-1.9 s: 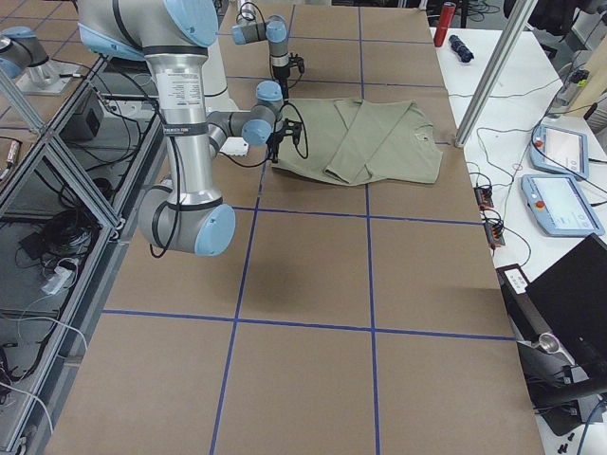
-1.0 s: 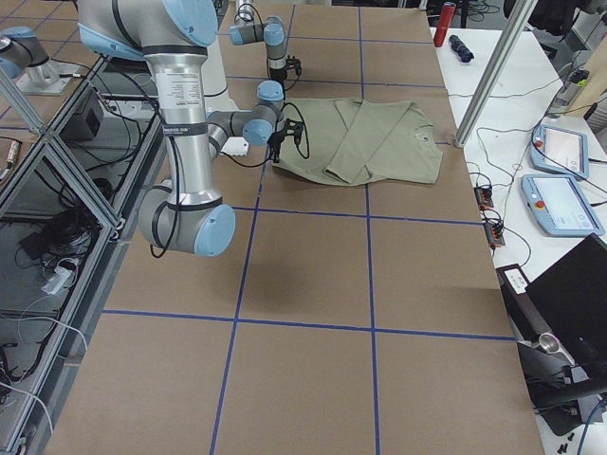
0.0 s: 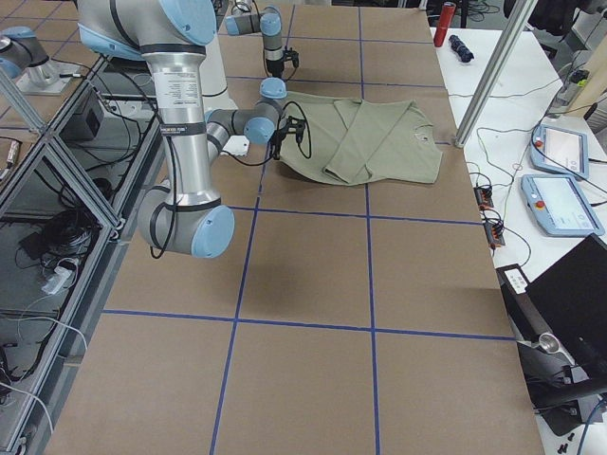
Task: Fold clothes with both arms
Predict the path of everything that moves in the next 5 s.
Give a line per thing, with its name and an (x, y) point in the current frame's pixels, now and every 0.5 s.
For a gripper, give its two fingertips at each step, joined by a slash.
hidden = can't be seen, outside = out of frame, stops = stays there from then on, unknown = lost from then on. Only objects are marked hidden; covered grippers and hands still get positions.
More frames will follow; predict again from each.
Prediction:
olive green shirt: (358, 139) (348, 138) (337, 137) (336, 137) (344, 137) (351, 137) (354, 137) (357, 137) stops
robot's left gripper: (279, 95)/(279, 96) (267, 83)/(267, 84) (252, 74)/(252, 75) (279, 69)/(279, 70) (312, 68)/(312, 68) (336, 66)/(336, 67) (351, 75)/(352, 75) (365, 84)/(365, 85) (370, 86)/(370, 87) (372, 86)/(373, 86) (375, 88)/(376, 89)
robot's right gripper: (277, 159)/(277, 159) (265, 152)/(264, 153) (249, 142)/(249, 142) (277, 140)/(277, 140) (315, 140)/(315, 141) (344, 140)/(344, 141) (372, 146)/(372, 146) (383, 157)/(383, 157) (390, 157)/(390, 158) (394, 161)/(394, 161) (395, 161)/(395, 162)

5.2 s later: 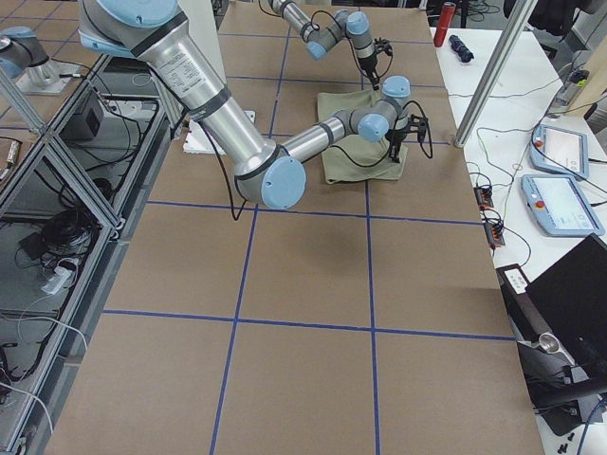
olive green shirt: (360, 137) (360, 138) (360, 138) (360, 138) (360, 138) (359, 140) (354, 145) (340, 152) (313, 163) (292, 172) (292, 172)
robot's left gripper: (376, 89)/(376, 89) (375, 85)/(378, 90) (375, 74)/(381, 84) (372, 71)/(378, 81) (371, 71)/(377, 81) (371, 71)/(377, 81) (370, 72)/(376, 82) (370, 72)/(376, 82) (368, 74)/(374, 84) (364, 77)/(370, 87) (336, 94)/(340, 103)
robot's right gripper: (395, 160)/(395, 160) (395, 155)/(394, 164) (375, 150)/(373, 169) (342, 166)/(339, 185) (332, 171)/(329, 188) (328, 175)/(328, 181) (324, 179)/(323, 180) (288, 188)/(288, 188) (237, 186)/(237, 186) (220, 182)/(219, 187) (247, 162)/(240, 180)

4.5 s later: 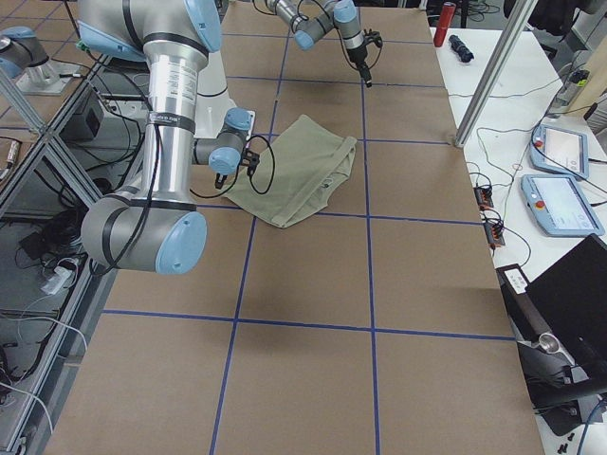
olive green shirt: (292, 172) (292, 172) (292, 172) (292, 172) (292, 172) (292, 172) (300, 165) (316, 158) (335, 152) (349, 147) (351, 148)
robot's left gripper: (363, 78)/(369, 87) (334, 95)/(339, 104) (304, 111)/(310, 120) (298, 116)/(303, 124) (298, 118)/(303, 124) (300, 121)/(301, 122) (316, 115)/(316, 115) (346, 105)/(347, 106) (374, 105)/(375, 105) (396, 114)/(397, 115) (403, 115)/(405, 118)
robot's right gripper: (221, 181)/(219, 187) (249, 161)/(241, 180) (277, 147)/(269, 167) (285, 141)/(277, 162) (287, 141)/(279, 161) (288, 142)/(280, 162) (291, 142)/(283, 162) (295, 142)/(286, 163) (298, 143)/(289, 163) stops

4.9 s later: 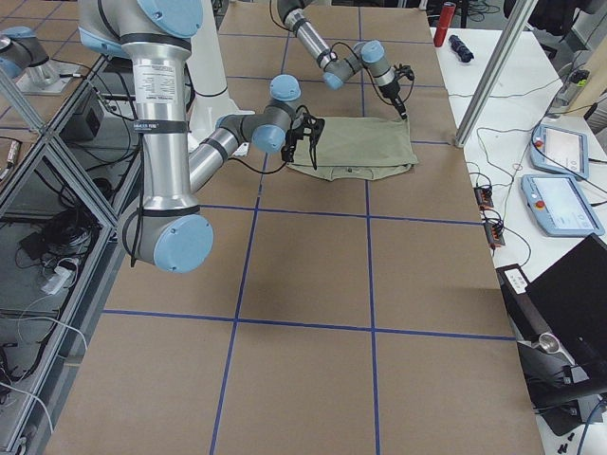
robot's left gripper: (403, 116)/(404, 118) (403, 100)/(407, 109) (380, 85)/(383, 92) (358, 75)/(358, 83) (351, 76)/(351, 83) stops
robot's right gripper: (300, 140)/(291, 161) (306, 140)/(297, 160) (310, 139)/(304, 158) (310, 141)/(307, 157) (304, 150)/(303, 164) (302, 156)/(302, 169) (302, 158)/(303, 171) (304, 166)/(305, 179) (301, 176)/(302, 189) (308, 156)/(310, 170) (300, 157)/(303, 171)

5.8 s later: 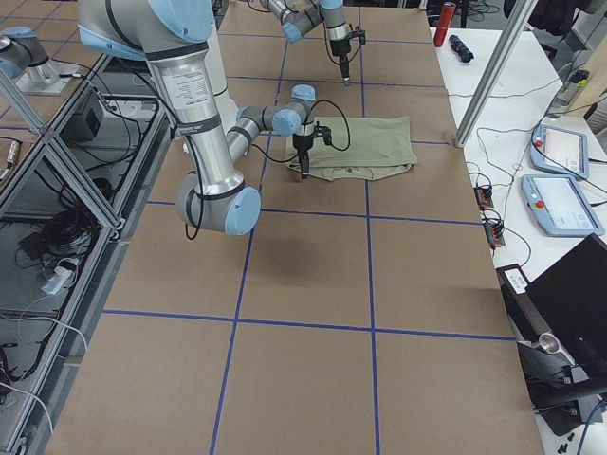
robot's right gripper: (301, 165)/(304, 178) (301, 179)/(303, 192) (310, 169)/(313, 183) (328, 153)/(332, 167) (336, 161)/(342, 174) (341, 163)/(347, 175) (345, 165)/(351, 178) (349, 175)/(356, 188) (355, 173)/(361, 187) (365, 155)/(372, 169) (364, 156)/(372, 169)

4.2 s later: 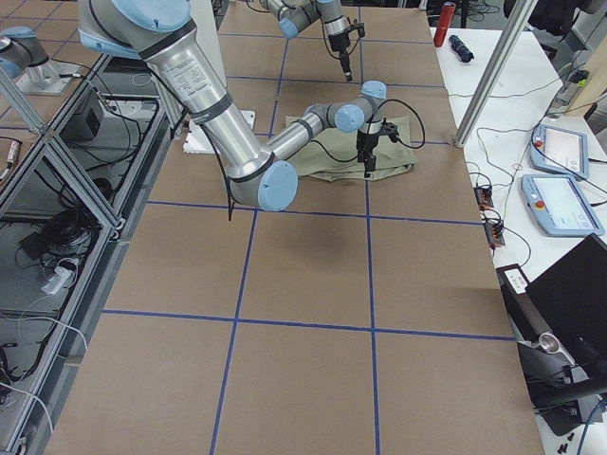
robot's right gripper: (360, 163)/(366, 178) (367, 153)/(374, 166) (363, 159)/(371, 173) (362, 162)/(370, 175) (364, 166)/(372, 179) (370, 171)/(378, 184) (372, 177)/(379, 191) (378, 163)/(386, 177) (385, 158)/(393, 172) (390, 163)/(399, 176) (396, 168)/(405, 181)

